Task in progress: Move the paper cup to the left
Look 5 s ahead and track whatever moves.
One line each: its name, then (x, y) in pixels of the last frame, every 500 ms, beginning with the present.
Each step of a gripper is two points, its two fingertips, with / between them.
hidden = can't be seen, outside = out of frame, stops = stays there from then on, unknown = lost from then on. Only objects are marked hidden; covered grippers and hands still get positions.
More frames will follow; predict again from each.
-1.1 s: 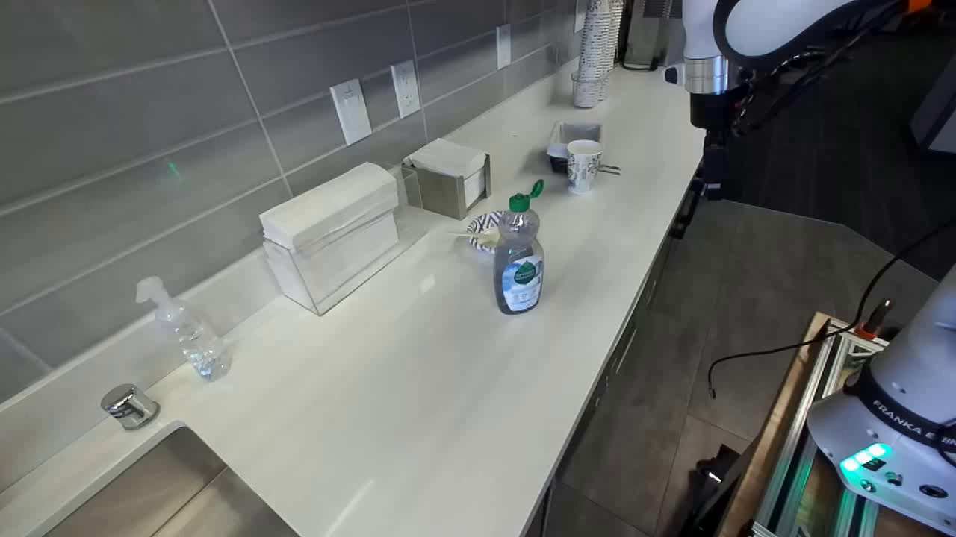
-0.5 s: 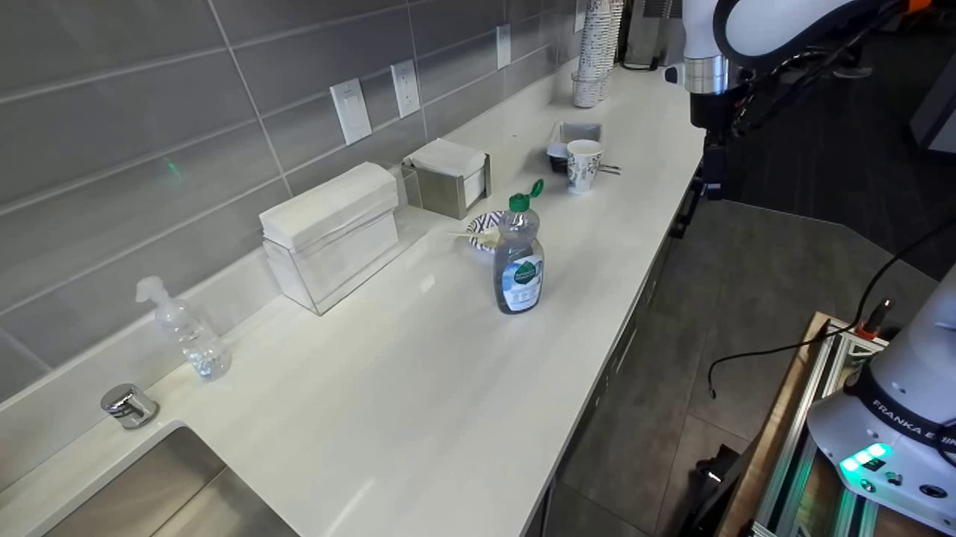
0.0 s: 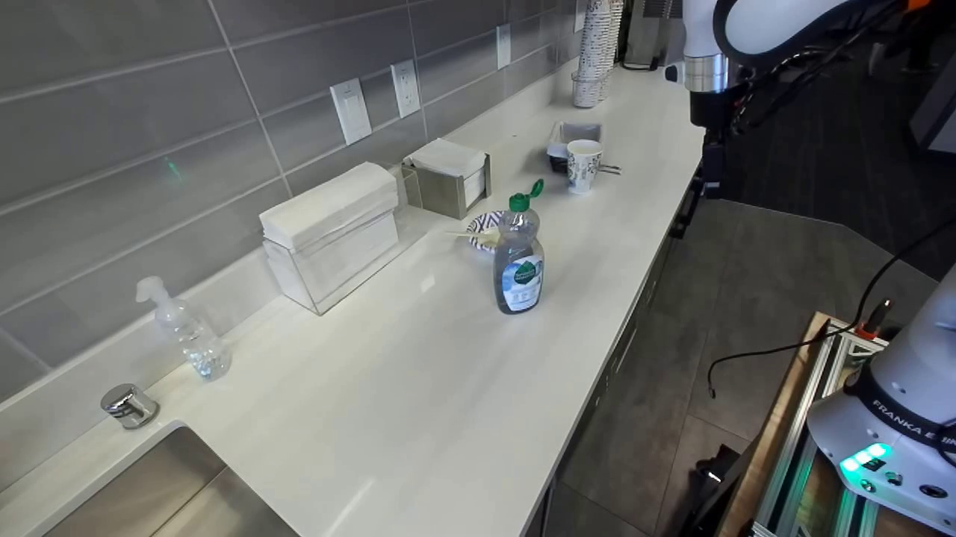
patterned paper cup: (583, 166) (583, 166) (583, 166) (583, 166) (583, 166) (583, 166) (583, 166) (583, 166) (582, 165) (577, 158) (564, 152)
gripper: (719, 170)/(715, 197) (711, 154)/(697, 173) (690, 136)/(666, 147) (681, 134)/(651, 142) (678, 133)/(648, 141) (661, 131)/(627, 135) (645, 130)/(613, 131) (619, 142)/(603, 141) (604, 150)/(593, 149) (596, 143)/(595, 143) (580, 137)/(579, 137)

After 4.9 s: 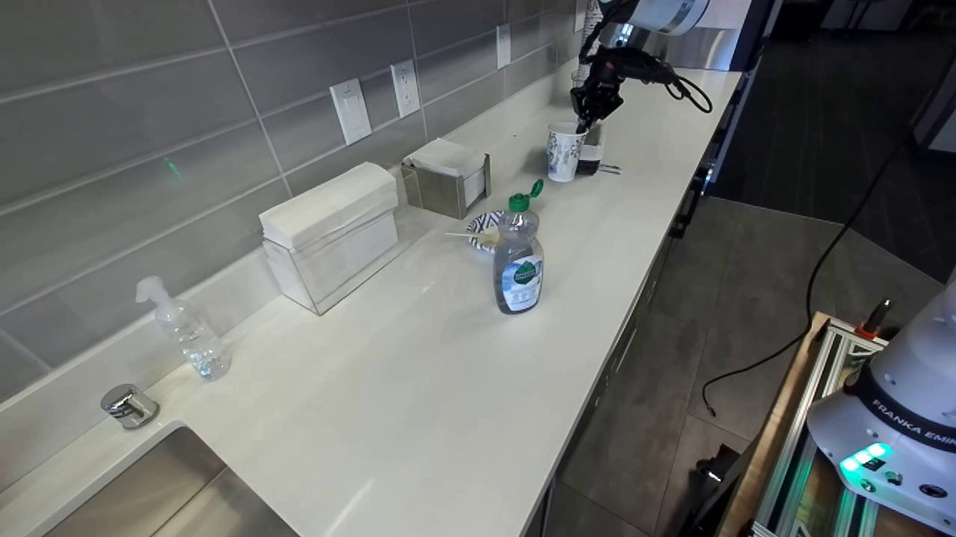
patterned paper cup: (565, 151) (560, 157) (530, 170) (488, 185) (445, 201) (435, 215) (430, 229) (425, 242) (425, 251) stops
gripper: (583, 135)/(581, 135) (572, 142)/(571, 142) (557, 137)/(556, 137) (486, 150)/(485, 150) (450, 176)/(450, 177) (425, 193)/(425, 193) (421, 198)/(421, 199) (426, 216)/(425, 217) (428, 231)/(426, 235) (428, 198)/(421, 214) (481, 162)/(462, 184)

